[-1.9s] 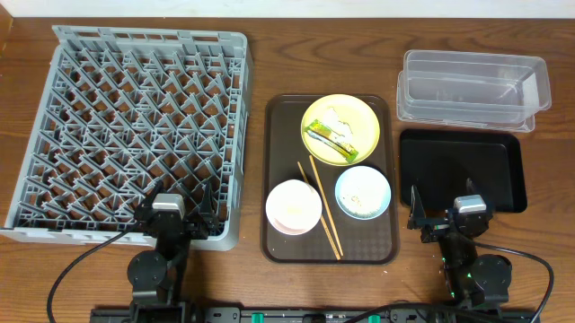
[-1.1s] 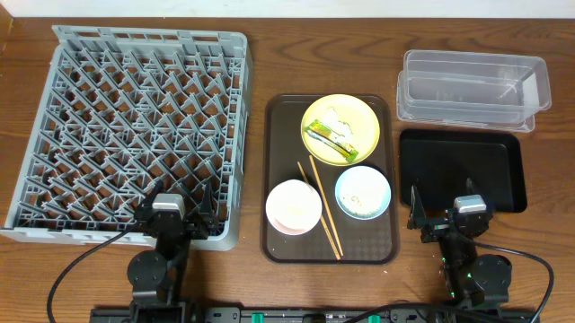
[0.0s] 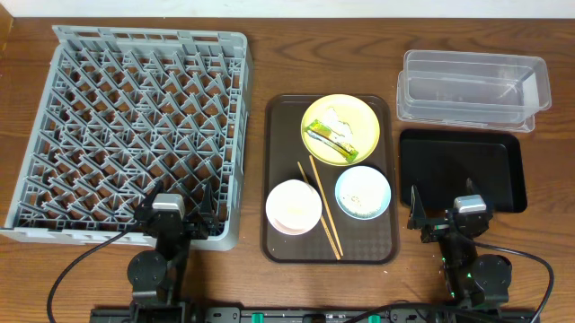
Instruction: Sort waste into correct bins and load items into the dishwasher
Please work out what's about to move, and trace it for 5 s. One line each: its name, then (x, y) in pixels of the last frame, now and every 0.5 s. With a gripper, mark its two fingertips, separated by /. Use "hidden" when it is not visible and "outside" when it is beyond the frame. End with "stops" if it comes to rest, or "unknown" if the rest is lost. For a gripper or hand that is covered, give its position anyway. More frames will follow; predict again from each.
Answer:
robot's right gripper: (414, 187)/(464, 181) (414, 187)/(464, 181) (414, 187)/(464, 181) (414, 187)/(464, 181) (416, 187)/(465, 182) (420, 185)/(468, 185) (414, 159)/(461, 159) (384, 130)/(423, 124) (330, 127)/(357, 114) (317, 146)/(331, 138) (326, 143)/(326, 143)

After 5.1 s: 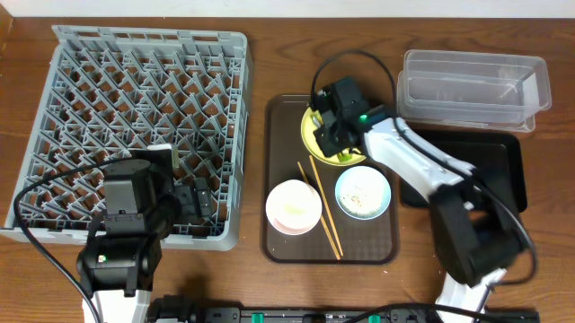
green and yellow snack wrapper: (330, 137) (418, 93) (440, 94) hidden (450, 97) stops
crumpled white tissue: hidden (339, 125) (339, 125) (339, 125) (339, 125) (338, 115) (411, 99) (446, 92) hidden (447, 89) (447, 89)
robot's right gripper: (327, 137)/(327, 137) (415, 60)/(415, 60) (449, 62)/(459, 68) (373, 71)/(403, 72) (335, 125)/(356, 121) (349, 127)/(349, 127) (441, 57)/(449, 59) (430, 76)/(460, 84) (358, 165)/(383, 161) (331, 192)/(348, 188) (334, 190)/(350, 190)

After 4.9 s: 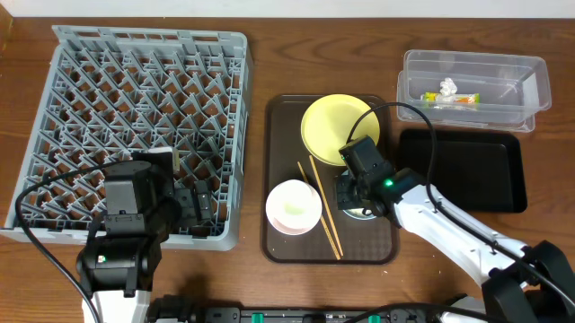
light blue bowl: (363, 192) (363, 192) (364, 187) (368, 169) (393, 163) (417, 157) (433, 153) (455, 152) (458, 143) (416, 133) (354, 106)
rice food scraps: (363, 194) hidden hidden hidden hidden (433, 171) (436, 179) (440, 179) (447, 178) stops
robot's right gripper: (335, 192)/(351, 191) (330, 195)/(341, 194) (340, 191)/(340, 191) (347, 162)/(347, 162) (405, 143)/(405, 143) (422, 148)/(422, 148) (434, 144)/(434, 144) (465, 140)/(465, 140) (471, 128)/(471, 128) (427, 120)/(427, 120) (336, 105)/(336, 105)

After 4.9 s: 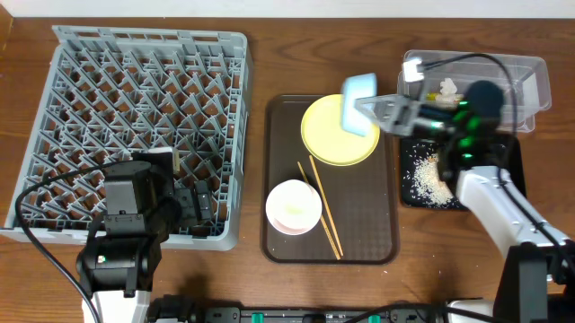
light blue bowl: (358, 105) (334, 112) (327, 129) (328, 135) (332, 140) stops
white cup: (294, 205) (294, 205) (294, 205) (294, 205) (294, 205) (295, 205) (298, 204) (296, 188) (296, 154) stops
robot's left gripper: (165, 190)/(209, 185) (165, 190)/(209, 185) (165, 190)/(209, 185) (165, 190)/(209, 185) (165, 190)/(209, 185) (165, 190)/(209, 185) (165, 190)/(209, 185) (165, 190)/(209, 185) (215, 160)/(248, 166) (266, 145)/(278, 165) (289, 149)/(297, 178)
robot's right gripper: (353, 103)/(353, 103) (319, 119)/(319, 119) (312, 148)/(312, 148) (305, 159)/(318, 150) (288, 186)/(318, 167) (306, 202)/(321, 196) (310, 204)/(310, 204) (307, 186)/(307, 186) (303, 145)/(303, 145) (300, 148)/(300, 148) (299, 148)/(299, 148)

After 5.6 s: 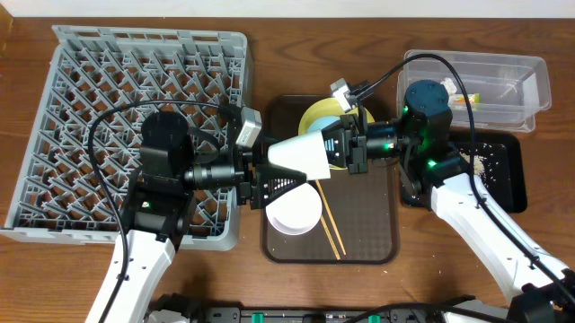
white cup: (299, 158) (302, 158) (304, 159) (276, 155) (240, 151) (204, 147) (160, 162) (156, 186) stops
robot's left gripper: (298, 149)/(306, 177) (297, 148)/(306, 176) (299, 150)/(306, 172) (295, 144)/(304, 166) (250, 123)/(263, 137) (193, 145)/(211, 139) (133, 176)/(161, 163) (137, 195)/(165, 182) (134, 199)/(175, 180) (212, 169)/(257, 172) (301, 191)/(334, 214)
robot's right gripper: (298, 149)/(298, 149) (297, 148)/(297, 148) (294, 152)/(294, 150) (293, 158)/(292, 149) (305, 151)/(308, 145) (321, 149)/(329, 149) (355, 152)/(373, 151) (367, 156)/(387, 154) (358, 161)/(398, 156) (418, 151)/(462, 163) (428, 152)/(472, 167)

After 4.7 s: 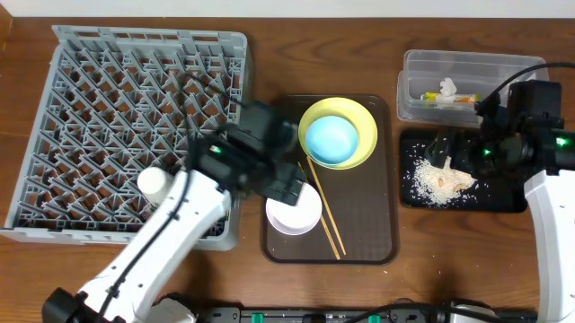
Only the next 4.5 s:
pale pink bowl: (294, 207) (294, 207) (292, 204) (272, 174) (248, 137) (219, 123) (198, 118) (190, 120) (185, 122) (185, 123)
robot's left gripper: (259, 172)/(301, 187) (303, 206)/(329, 228) (308, 221)/(312, 225) (315, 200)/(316, 201) (266, 136)/(267, 136) (202, 107)/(202, 106) (190, 108)/(190, 108) (170, 121)/(170, 119) (152, 143)/(160, 130) (171, 123)/(188, 117)

